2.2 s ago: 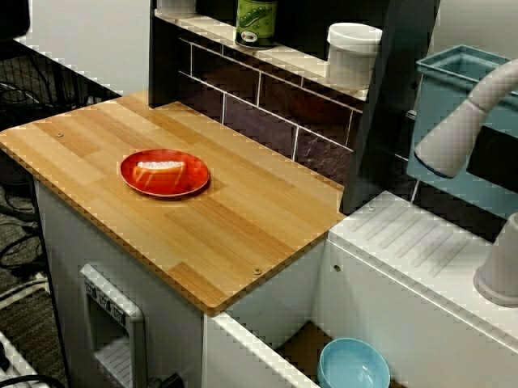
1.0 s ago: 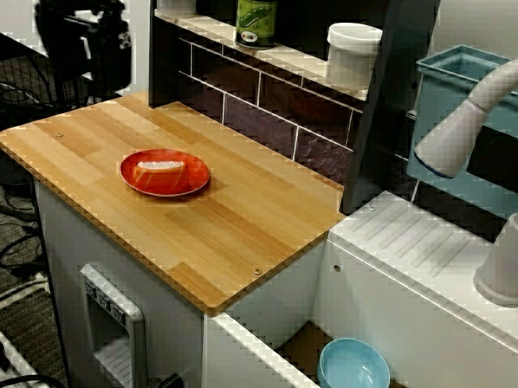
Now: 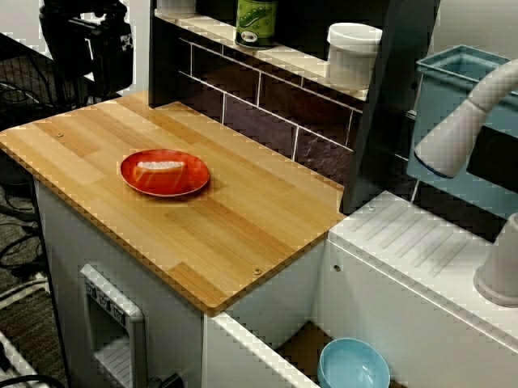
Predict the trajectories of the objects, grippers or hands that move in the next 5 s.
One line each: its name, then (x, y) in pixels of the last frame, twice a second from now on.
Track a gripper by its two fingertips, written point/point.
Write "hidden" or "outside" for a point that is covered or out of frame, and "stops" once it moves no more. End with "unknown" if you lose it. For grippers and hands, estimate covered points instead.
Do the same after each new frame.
black robot gripper: (115, 91)/(77, 77) (109, 128)/(86, 108) (114, 158)/(103, 133) (136, 172)/(132, 145) (144, 170)/(141, 143) (147, 171)/(144, 144) (152, 181)/(150, 153) (157, 188)/(155, 160) (161, 192)/(159, 164) (157, 182)/(156, 158) (157, 162)/(157, 140)

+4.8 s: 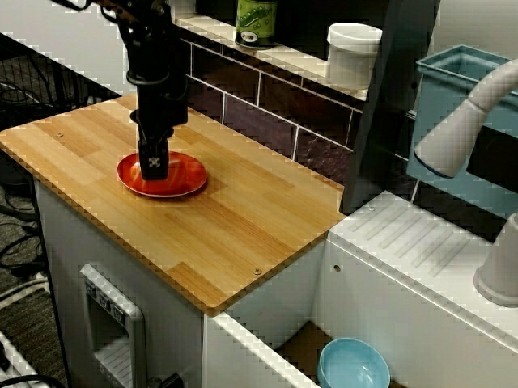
black robot gripper: (155, 179)/(154, 154) (153, 163)/(153, 140) (146, 165)/(146, 141) (140, 180)/(134, 154) (142, 188)/(133, 158) (146, 186)/(139, 157) (150, 183)/(145, 156) (153, 182)/(151, 155) (154, 184)/(151, 157) (152, 194)/(149, 165) (154, 194)/(149, 165)

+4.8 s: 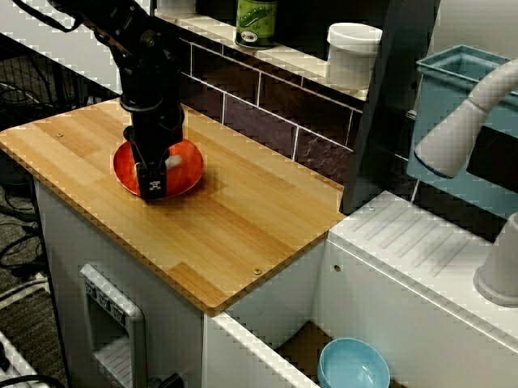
toy salmon sushi: (157, 174) (159, 167) (155, 151) (152, 142) (148, 139) (140, 150) (135, 169) (144, 172) (153, 176) (164, 178) (172, 184)
black robot gripper: (153, 198)/(148, 168) (155, 188)/(149, 161) (148, 169)/(144, 146) (143, 157)/(141, 136) (137, 150)/(137, 132) (128, 157)/(129, 140) (125, 177)/(123, 154) (131, 179)/(130, 156) (141, 182)/(138, 160) (153, 182)/(150, 162) (161, 186)/(158, 167)

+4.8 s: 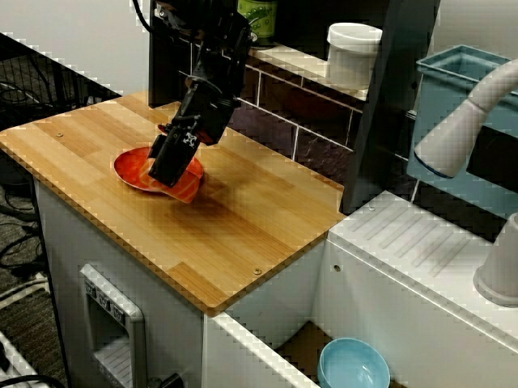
toy salmon sushi: (171, 179) (174, 190) (176, 201) (179, 211) (183, 222) (183, 232) (182, 229) (191, 224) (201, 218) (193, 226) (184, 233)
black robot gripper: (160, 182)/(157, 162) (163, 193)/(160, 173) (166, 203)/(163, 184) (169, 214)/(165, 194) (172, 226)/(169, 204) (172, 232)/(169, 212) (172, 228)/(170, 208) (183, 221)/(180, 202) (193, 214)/(190, 195) (195, 215)/(185, 205) (195, 217)/(178, 215)

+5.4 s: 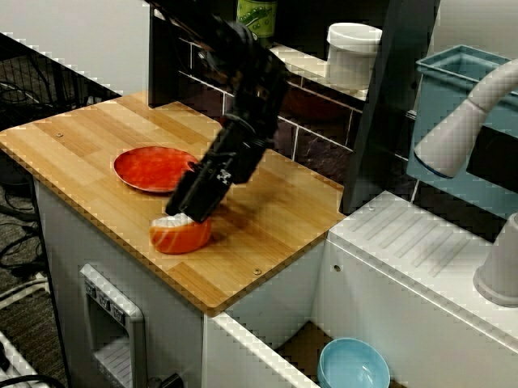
toy salmon sushi: (180, 233) (169, 227) stops
black robot gripper: (190, 217)/(173, 214) (156, 207)/(139, 197) (115, 195)/(98, 175) (93, 194)/(70, 168) (84, 193)/(57, 167) (85, 196)/(59, 169) (86, 198)/(61, 171) (92, 207)/(69, 178) (101, 220)/(81, 188) (136, 226)/(116, 196) (157, 215)/(135, 189)

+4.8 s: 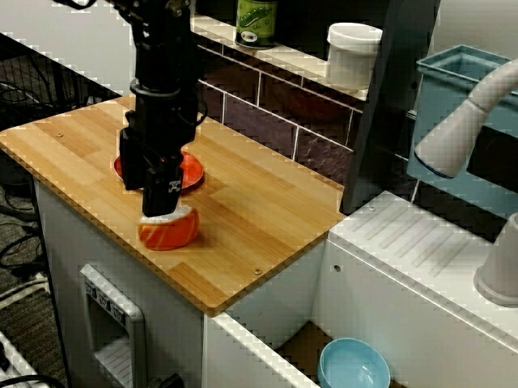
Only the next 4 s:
toy salmon sushi: (169, 227) (169, 227) (169, 227) (169, 227) (169, 227) (156, 183) (143, 138) (137, 136) (129, 159)
black robot gripper: (159, 215)/(137, 188) (154, 216)/(133, 189) (151, 223)/(130, 195) (166, 240)/(144, 211) (176, 247)/(151, 216) (163, 198)/(139, 173) (150, 149)/(126, 129) (142, 148)/(120, 129) (128, 167)/(105, 148)

